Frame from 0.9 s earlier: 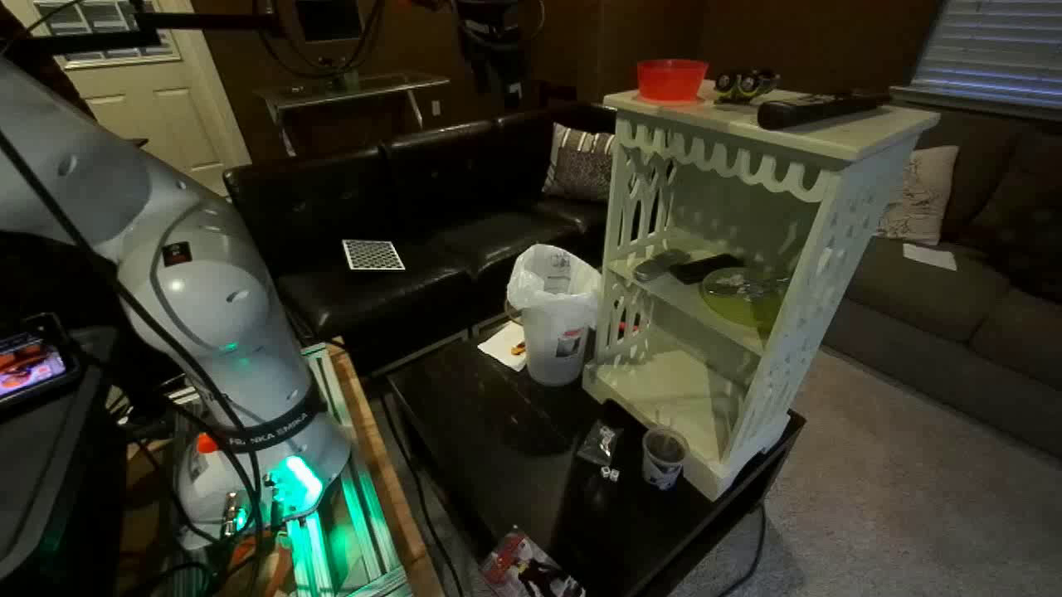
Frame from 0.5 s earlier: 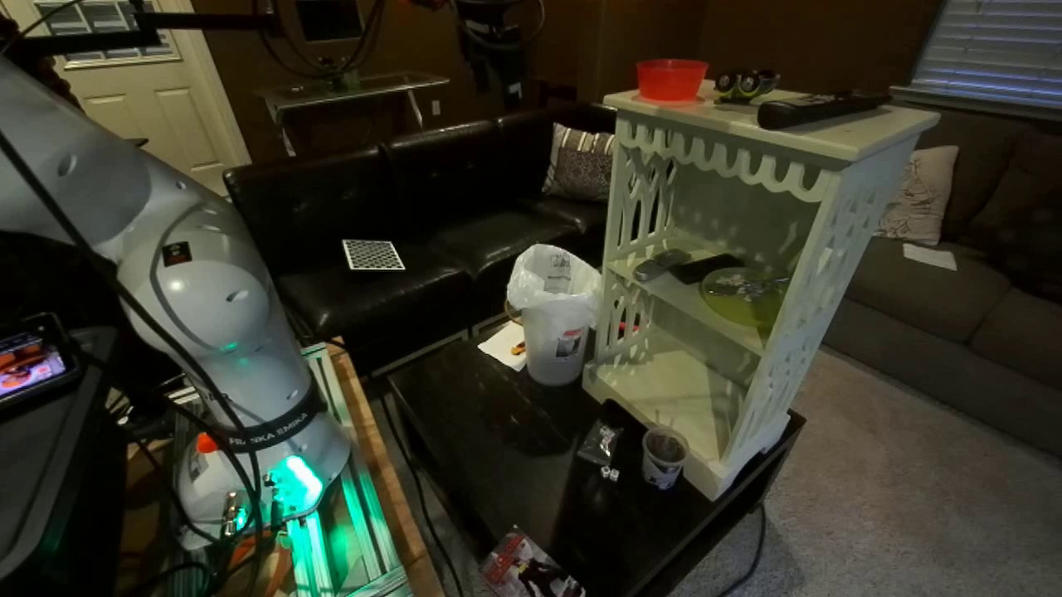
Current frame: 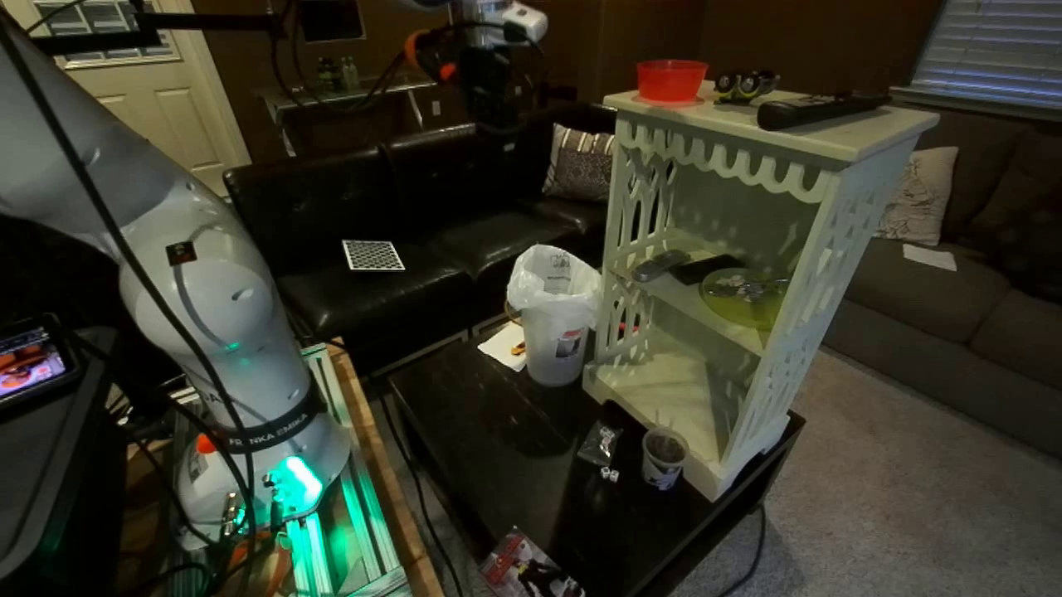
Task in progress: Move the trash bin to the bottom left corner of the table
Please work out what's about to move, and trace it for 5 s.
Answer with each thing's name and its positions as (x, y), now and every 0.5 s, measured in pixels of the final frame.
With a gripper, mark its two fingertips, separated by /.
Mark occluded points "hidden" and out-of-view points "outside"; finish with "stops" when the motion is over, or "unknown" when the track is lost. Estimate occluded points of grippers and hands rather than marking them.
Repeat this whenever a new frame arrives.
white lined trash bin: (554, 313) (554, 313) (554, 313) (554, 313) (555, 313) (555, 313) (556, 313) (554, 311) (550, 310) (540, 312) (499, 310)
gripper: (509, 162)/(488, 142) (487, 200)/(471, 177) (497, 225)/(496, 201) (513, 279)/(521, 257) (515, 278)/(529, 257) (516, 295)/(535, 279) (527, 305)/(540, 296) (537, 305)/(540, 303) (535, 294)/(536, 294) (514, 292)/(516, 292) (468, 288)/(469, 287)

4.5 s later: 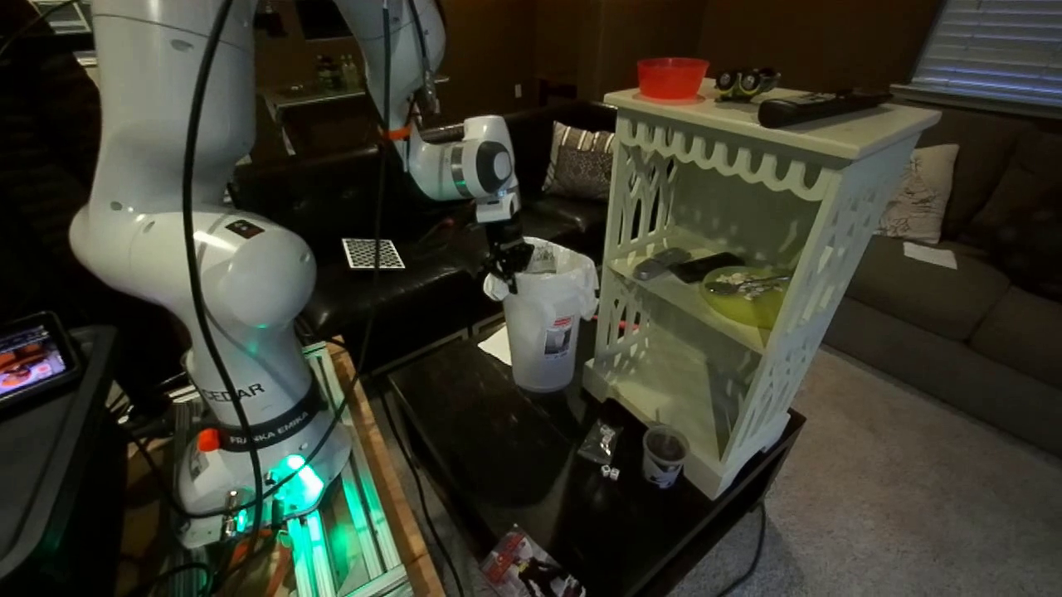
white lined trash bin: (543, 312) (502, 310) (460, 308) (434, 309) (433, 316) (425, 318) (411, 312) (411, 315) (410, 318) (410, 323) (410, 329)
gripper: (517, 293)/(518, 292) (471, 288)/(472, 287) (444, 285)/(445, 285) (437, 299)/(437, 298) (442, 304)/(442, 303) (434, 306)/(434, 306) (423, 309)/(423, 308) (428, 315)/(428, 314) (419, 313)/(419, 312) (424, 313)/(424, 312) (422, 321)/(422, 320)

